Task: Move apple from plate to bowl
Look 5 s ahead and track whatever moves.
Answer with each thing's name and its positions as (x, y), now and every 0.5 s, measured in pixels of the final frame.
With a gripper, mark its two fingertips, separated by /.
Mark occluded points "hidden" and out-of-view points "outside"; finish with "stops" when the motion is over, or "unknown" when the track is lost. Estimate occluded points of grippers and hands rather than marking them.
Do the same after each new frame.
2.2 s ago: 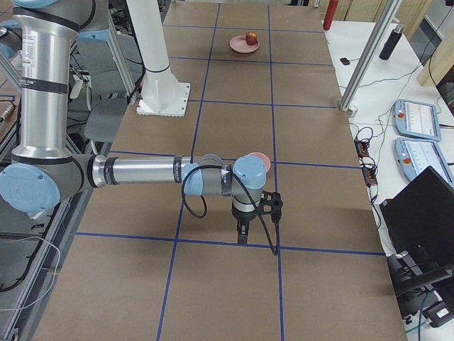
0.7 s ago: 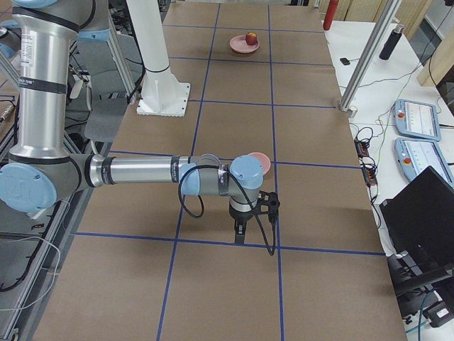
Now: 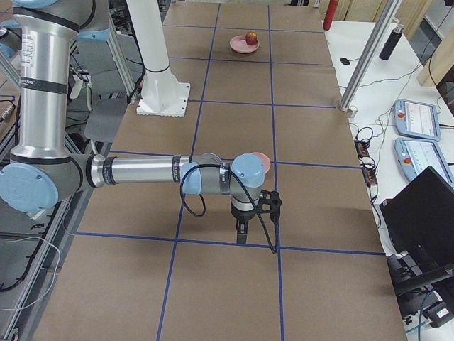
small pink bowl: (258, 164) (257, 165) (257, 165) (256, 165) (256, 166) (256, 166) (256, 163) (259, 150) (266, 134) (270, 121) (272, 110)
robot's left gripper: outside outside outside outside outside outside outside outside outside (261, 5)/(259, 10) (256, 21)/(256, 27)
robot's right gripper: (242, 215)/(241, 239) (247, 209)/(247, 233) (261, 187)/(263, 209) (267, 160)/(270, 179) (266, 160)/(269, 178) (259, 162)/(262, 179) (256, 168)/(257, 177) (262, 160)/(262, 161) (270, 143)/(270, 144) (273, 130)/(273, 131) (274, 119)/(274, 120)

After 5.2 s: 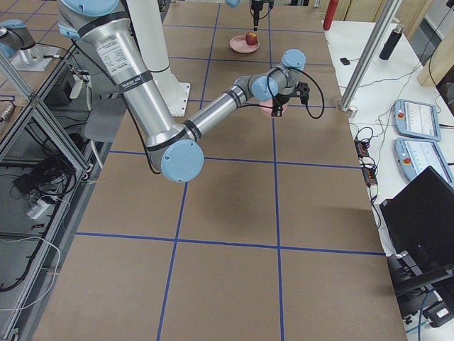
small pink bowl: (273, 106) (271, 101) (269, 96) (267, 94) (265, 92) (263, 93) (261, 95) (259, 97) (263, 97) stops
robot's left gripper: (255, 24)/(255, 30) (253, 27)/(253, 34) (253, 30)/(253, 37) (251, 32)/(251, 39) (251, 34)/(250, 40) (251, 33)/(250, 39) (249, 30)/(249, 35) (253, 30)/(254, 35) (255, 31)/(256, 36) stops
robot's right gripper: (273, 114)/(273, 115) (269, 105)/(269, 106) (267, 104)/(267, 105) (265, 103)/(265, 103) (264, 101)/(264, 102) (259, 100)/(259, 101) (252, 103)/(252, 103) (259, 103)/(259, 104) (263, 103)/(263, 104) stops

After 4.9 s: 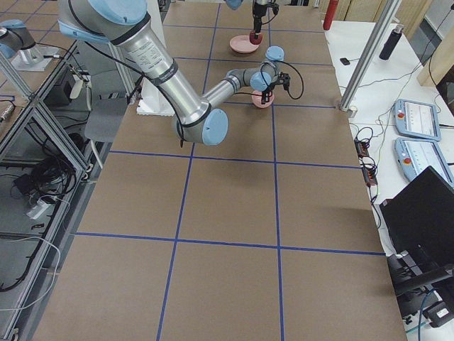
red apple: (255, 38) (256, 47) (258, 56) (267, 73) hidden hidden hidden hidden hidden hidden (263, 97)
robot's left gripper: (255, 33)/(256, 38) (254, 40)/(256, 45) (257, 53)/(260, 58) (269, 70)/(272, 75) (264, 83)/(266, 89) (261, 86)/(264, 92) (262, 89)/(264, 95) (265, 80)/(268, 87) (273, 46)/(273, 53) (277, 8)/(276, 15) outside
robot's right gripper: (263, 101)/(263, 103) (267, 94)/(267, 104) (278, 93)/(277, 108) (281, 107)/(280, 123) (283, 113)/(282, 128) (283, 113)/(282, 129) (283, 113)/(282, 128) (286, 117)/(286, 133) (293, 135)/(297, 152) (289, 164)/(295, 183) (283, 196)/(288, 217)

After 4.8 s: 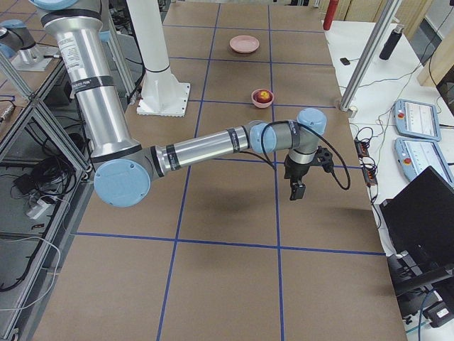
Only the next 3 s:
robot's left gripper: outside/(275, 1) outside outside/(254, 2) outside stops
robot's right gripper: (287, 179)/(292, 199) (277, 205)/(279, 228) (259, 219)/(258, 243) (253, 223)/(251, 248) (249, 225)/(246, 250) stops

